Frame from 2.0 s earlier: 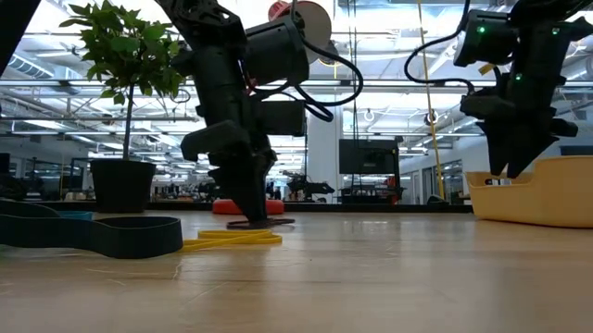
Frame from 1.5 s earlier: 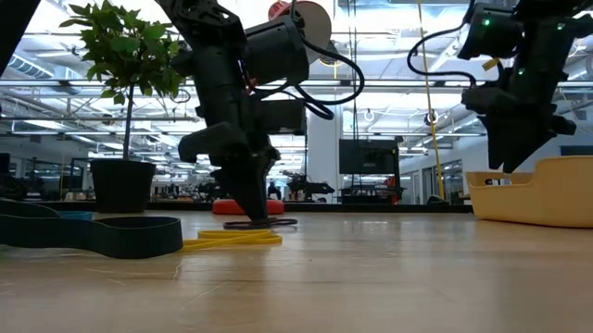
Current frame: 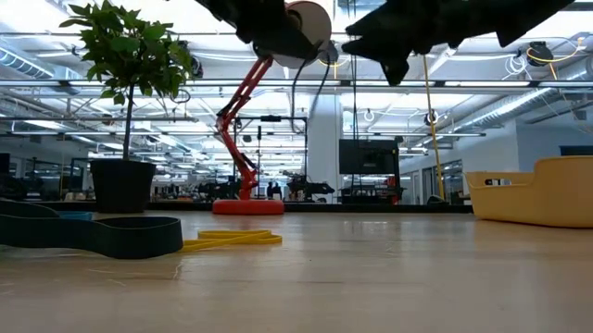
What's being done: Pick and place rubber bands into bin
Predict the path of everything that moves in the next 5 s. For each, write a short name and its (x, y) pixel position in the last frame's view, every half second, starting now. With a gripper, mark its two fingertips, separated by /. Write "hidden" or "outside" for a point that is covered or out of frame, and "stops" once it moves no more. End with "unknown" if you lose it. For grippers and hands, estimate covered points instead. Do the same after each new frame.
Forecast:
thin dark purple rubber band: (309, 85) (314, 81) (319, 75) (323, 72) (319, 79) (318, 81) (321, 80) (320, 80) (343, 84) (408, 86) (482, 117)
robot's left gripper: (316, 54)/(316, 54) (320, 47)/(320, 46) (320, 48)/(320, 47) (327, 36)/(327, 35) (322, 43)/(322, 43) (317, 49)/(317, 49) (318, 49)/(318, 48) (318, 49)/(318, 48) (307, 63)/(311, 59) (274, 103)/(277, 97) (285, 95)/(290, 90)
robot's right gripper: (348, 31)/(344, 46) (326, 54)/(324, 66) (331, 71)/(330, 79) (327, 58)/(326, 67) (323, 44)/(322, 53) (320, 37)/(320, 46) (319, 38)/(319, 46) (319, 44)/(319, 45) (322, 44)/(322, 44) (395, 59)/(395, 59) (472, 87)/(472, 87)

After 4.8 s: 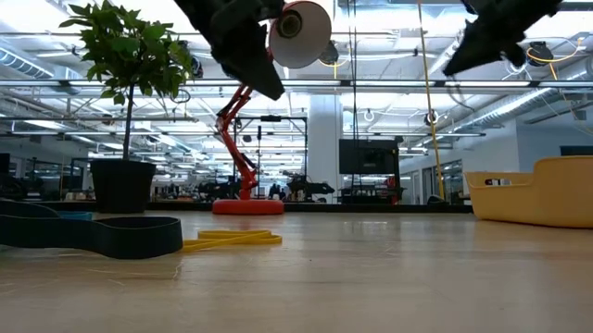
thin dark purple rubber band: (458, 87) (511, 154) (528, 178) hidden hidden hidden hidden hidden hidden hidden hidden
yellow rubber band: (227, 240) (227, 240) (227, 240) (227, 240) (227, 240) (227, 240) (227, 240) (227, 240) (229, 239) (265, 191) (296, 128)
robot's left gripper: (280, 98)/(284, 93) (287, 94)/(293, 89) (288, 94)/(294, 88) (288, 94)/(293, 88) (281, 75)/(267, 63) (275, 100)/(256, 87) (275, 199)/(255, 204) (258, 243)/(239, 250) (251, 247)/(250, 248) (282, 171)/(281, 171) (314, 41)/(314, 41)
robot's right gripper: (443, 73)/(443, 73) (513, 120)/(513, 120) (538, 165)/(540, 165) (532, 166)/(546, 168) (464, 127)/(476, 138) (405, 49)/(409, 66) (406, 55)/(410, 72) (407, 56)/(410, 72) (410, 63)/(414, 78) (409, 61)/(413, 77) (407, 31)/(405, 54)

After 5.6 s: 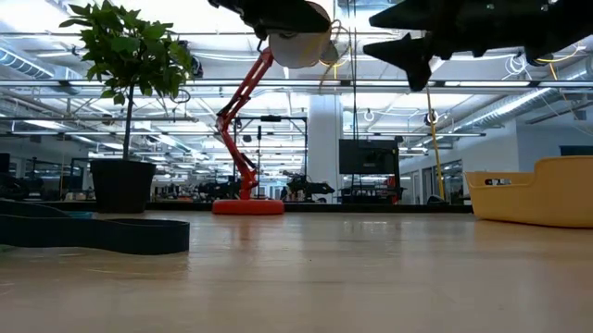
yellow rubber band: (331, 52) (333, 50) (335, 50) (341, 51) (387, 69) (491, 111) (543, 165) (538, 170) (533, 174) (530, 173) hidden
robot's left gripper: (328, 25)/(328, 25) (328, 27)/(328, 27) (328, 28)/(328, 28) (325, 34)/(327, 31) (291, 95)/(296, 89) (288, 103)/(295, 97) (288, 103)/(295, 98) (288, 103)/(296, 97) (289, 104)/(295, 97) (284, 109)/(288, 103) (270, 120)/(270, 113)
robot's right gripper: (370, 22)/(365, 48) (348, 22)/(342, 49) (330, 21)/(328, 39) (330, 31)/(330, 32) (369, 51)/(369, 51) (470, 102)/(470, 102) (530, 165)/(530, 165) (524, 171)/(526, 171) (522, 170)/(537, 173) (513, 162)/(530, 166) (466, 126)/(479, 135)

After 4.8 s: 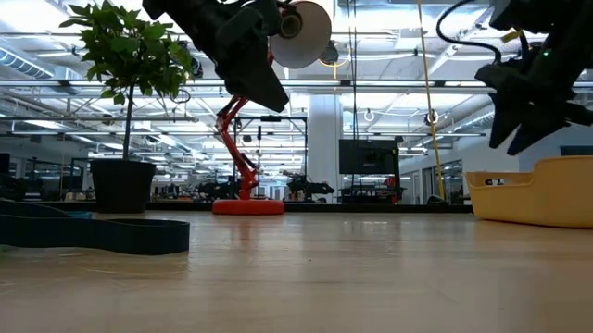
blue rubber band: (57, 216) (57, 216) (57, 216) (57, 216) (60, 217) (71, 215) (114, 188) (251, 107) (279, 85) (307, 63) (315, 66)
robot's left gripper: (284, 109)/(288, 102) (181, 154)/(165, 153) (120, 163)/(95, 162) (93, 214)/(66, 220) (86, 223)/(72, 226) (97, 224)/(96, 225) (138, 192)/(138, 192) (286, 72)/(286, 72) (322, 32)/(322, 32) stops
robot's right gripper: (492, 147)/(508, 153) (427, 78)/(435, 92) (424, 75)/(431, 89) (422, 81)/(429, 94) (421, 82)/(429, 95) (422, 83)/(429, 95) (413, 56)/(416, 73) (406, 33)/(403, 54) (366, 22)/(361, 46) (336, 9)/(329, 36) (327, 16)/(323, 31)

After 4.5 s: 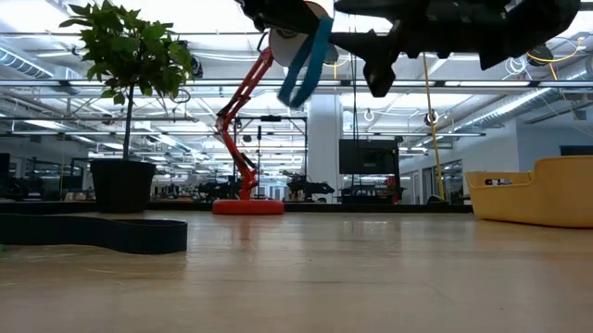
blue rubber band: (307, 63) (315, 66) (324, 68) (333, 71) (400, 89) (503, 130) (553, 129) (542, 166) hidden hidden hidden
robot's left gripper: (323, 31)/(323, 30) (322, 34)/(323, 33) (322, 34)/(324, 32) (322, 34)/(324, 32) (277, 87)/(280, 82) (272, 91)/(275, 86) (273, 90)/(275, 86) (273, 90)/(275, 86) (259, 100)/(260, 94) (219, 145)/(207, 137) (160, 222)/(131, 220)
robot's right gripper: (336, 9)/(329, 36) (327, 16)/(323, 31) (326, 22)/(325, 23) (326, 23)/(326, 23) (375, 60)/(375, 60) (468, 98)/(468, 98) (525, 116)/(525, 116) (555, 163)/(556, 163) (554, 168)/(565, 167) (545, 168)/(561, 167) (536, 167)/(550, 167)

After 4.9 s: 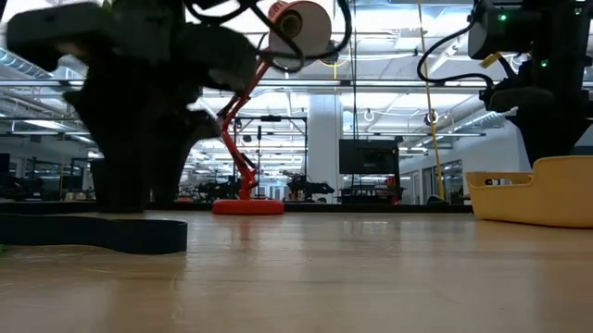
wide black rubber band: (87, 233) (91, 230) (94, 227) (124, 207) (194, 161) (312, 88) (353, 59) (351, 63) (347, 71) (344, 80) (387, 92)
robot's left gripper: (170, 206)/(143, 202) (151, 241)/(130, 243) (144, 241)/(143, 242) (149, 206)/(149, 206) (214, 116)/(214, 115) (315, 30)/(315, 30) (334, 18)/(335, 18) (333, 21)/(333, 21) (333, 24)/(333, 23) (332, 27)/(333, 24) (297, 75)/(298, 73)
robot's right gripper: (539, 167)/(553, 167) (537, 167)/(550, 167) (537, 167)/(549, 167) (537, 167)/(549, 167) (475, 145)/(484, 153) (384, 13)/(381, 36) (368, 5)/(361, 30) (338, 15)/(332, 39) (335, 25)/(335, 27) (335, 26)/(335, 26) (355, 15)/(355, 15)

